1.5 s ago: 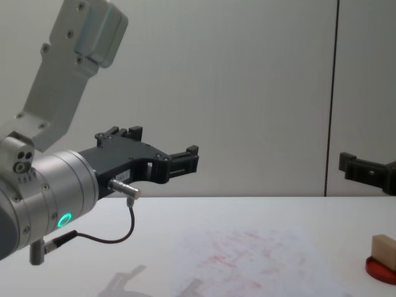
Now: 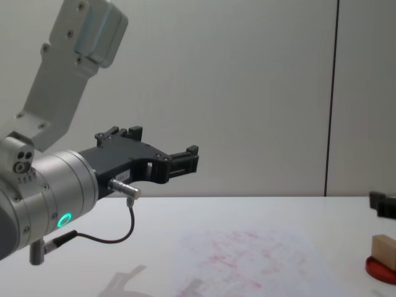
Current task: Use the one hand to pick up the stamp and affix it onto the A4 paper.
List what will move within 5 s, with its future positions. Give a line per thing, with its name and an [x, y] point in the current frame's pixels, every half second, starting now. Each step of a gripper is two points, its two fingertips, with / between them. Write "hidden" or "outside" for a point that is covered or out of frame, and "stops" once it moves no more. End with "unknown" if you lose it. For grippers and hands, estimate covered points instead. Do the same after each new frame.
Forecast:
wooden stamp: [387, 253] [387, 253] [387, 253] [388, 253] [388, 253] [385, 243] [354, 228] [319, 249] [306, 276] [310, 278] [322, 260]
right gripper: [373, 199]/[395, 189] [384, 233]/[395, 222] [377, 255]/[395, 245] [376, 255]/[395, 248] [376, 255]/[394, 250] [375, 245]/[392, 241] [342, 232]/[360, 227] [307, 254]/[326, 249] [295, 280]/[314, 276] [299, 283]/[318, 278] [310, 265]/[329, 260]

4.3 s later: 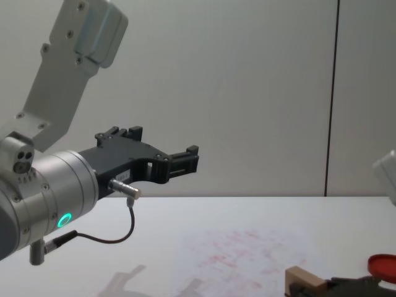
wooden stamp: [305, 286] [317, 269] [328, 251] [350, 234] [388, 223] [393, 235] [393, 240] [392, 243] [391, 248] [389, 253] [389, 256]
right gripper: [293, 291]/[312, 286] [305, 273]/[324, 269] [316, 256]/[335, 251] [339, 239]/[357, 234] [379, 228]/[395, 224] [394, 242]/[395, 238] [393, 246]/[395, 241] [389, 247]/[395, 243] [379, 241]/[395, 234] [368, 234]/[395, 225] [361, 230]/[395, 220]

